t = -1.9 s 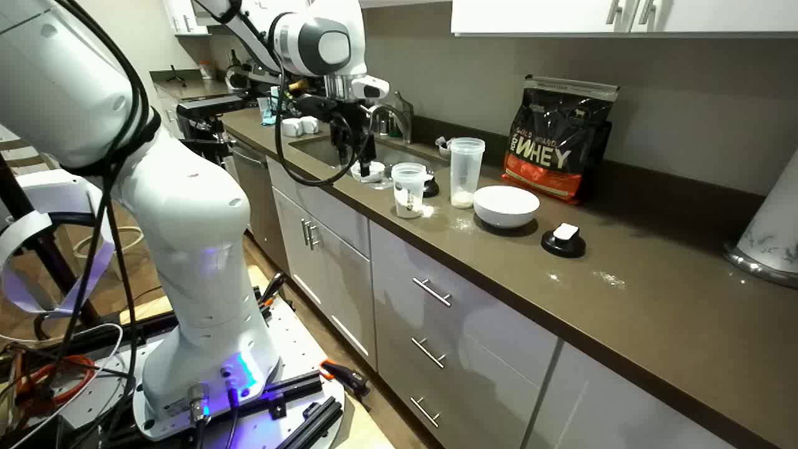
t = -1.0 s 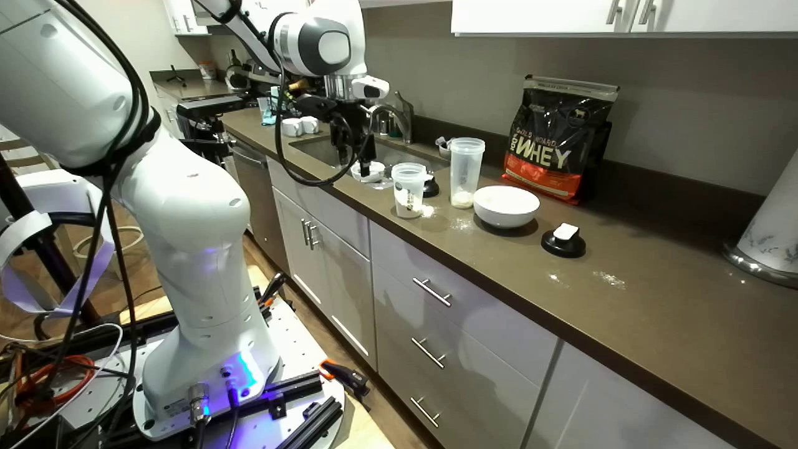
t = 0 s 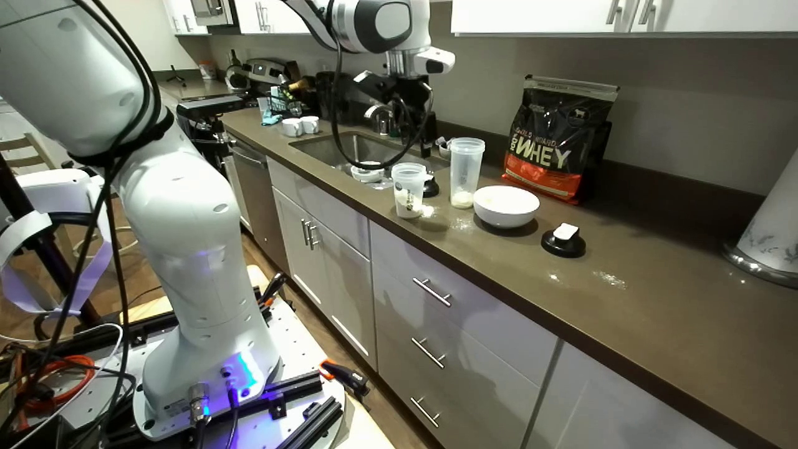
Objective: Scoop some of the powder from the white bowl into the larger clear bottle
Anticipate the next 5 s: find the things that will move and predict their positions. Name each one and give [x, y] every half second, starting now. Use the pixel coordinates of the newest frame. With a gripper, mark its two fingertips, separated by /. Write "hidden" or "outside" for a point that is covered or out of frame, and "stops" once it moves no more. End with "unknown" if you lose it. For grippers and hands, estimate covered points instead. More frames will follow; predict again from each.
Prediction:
gripper: [426, 157]/[408, 144] [458, 145]/[433, 137] [470, 144]/[439, 140] [470, 144]/[439, 140] [496, 145]/[463, 146] [518, 162]/[483, 166] [518, 176]/[484, 179] [509, 187]/[486, 189] [505, 190]/[482, 192] [501, 193]/[487, 194] [505, 192]/[491, 193]

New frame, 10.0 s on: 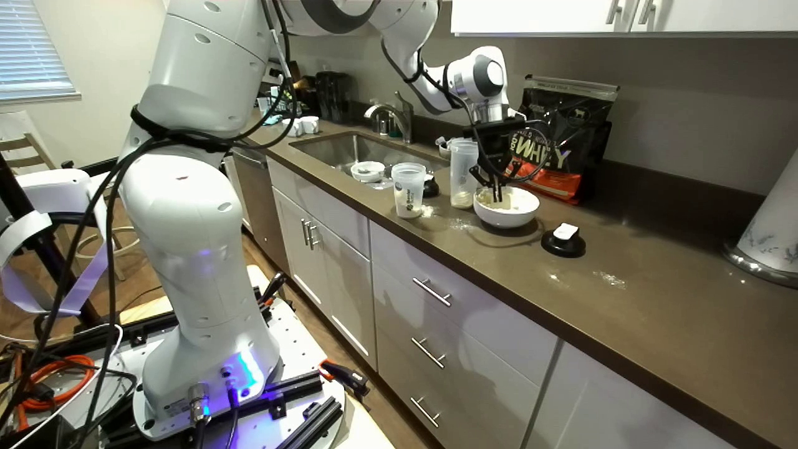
small translucent plastic scoop: [503, 200] [517, 192] [521, 194] [523, 197] [527, 196] [532, 194] stops
gripper: [500, 202]/[498, 202] [516, 191]/[513, 191] [519, 193]/[517, 193] [521, 197]/[519, 197] [522, 195]/[520, 196] [528, 192]/[525, 193] [534, 190]/[532, 191] [535, 192]/[533, 193] stops

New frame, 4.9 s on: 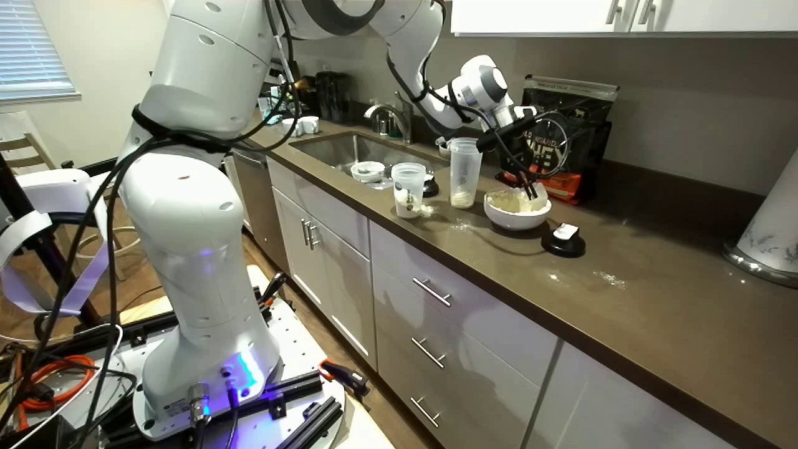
small translucent plastic scoop: [537, 195] [536, 197] [535, 199] [532, 203] [527, 205] [521, 205] [513, 205] stops
gripper: [536, 198]/[534, 199] [538, 196]/[536, 197] [536, 202]/[533, 203] [531, 208]/[529, 210] [525, 211]/[522, 212] [519, 209]/[516, 210] [510, 209]/[507, 209] [500, 207]/[498, 208] stops

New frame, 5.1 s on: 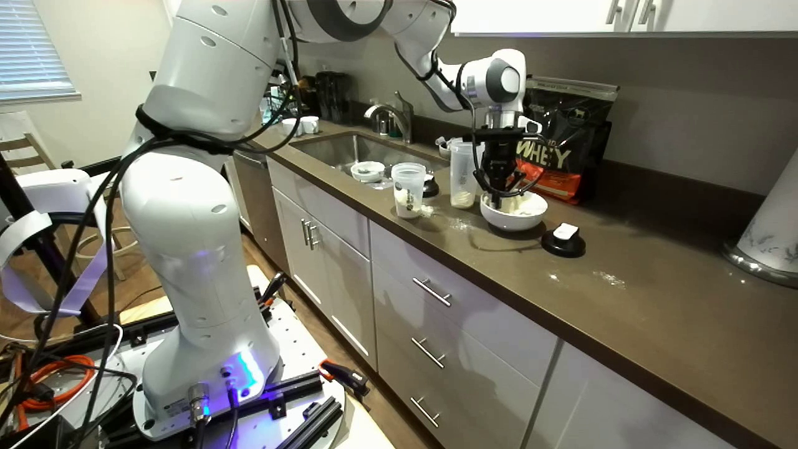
small translucent plastic scoop: [507, 205] [507, 205] [506, 205] [505, 205] [503, 205] [502, 206] [503, 203] [507, 199] [511, 194] [516, 185] [514, 177]
gripper: [498, 209]/[496, 209] [501, 205]/[499, 205] [498, 205]/[495, 205] [493, 205]/[491, 204] [492, 205]/[490, 204] [492, 206]/[490, 205] [493, 203]/[491, 202] [497, 197]/[496, 196] [501, 195]/[500, 194] [508, 187]/[506, 185] [504, 180]/[502, 179]

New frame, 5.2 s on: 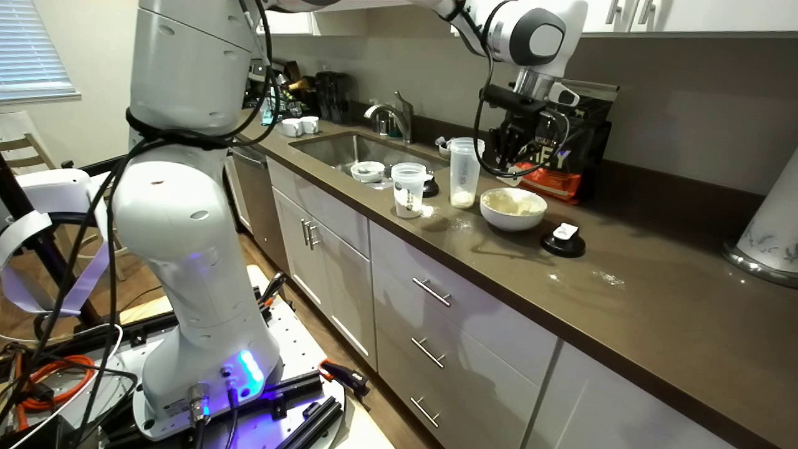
small translucent plastic scoop: [512, 173] [512, 160] [511, 152] [509, 140] [502, 132] [495, 128] [488, 128] stops
gripper: [502, 176]/[500, 175] [502, 165]/[500, 163] [501, 153]/[499, 152] [500, 142]/[498, 141] [494, 134]/[492, 133] [488, 126]/[485, 125] [478, 125]/[476, 125] [477, 130]/[475, 129] stops

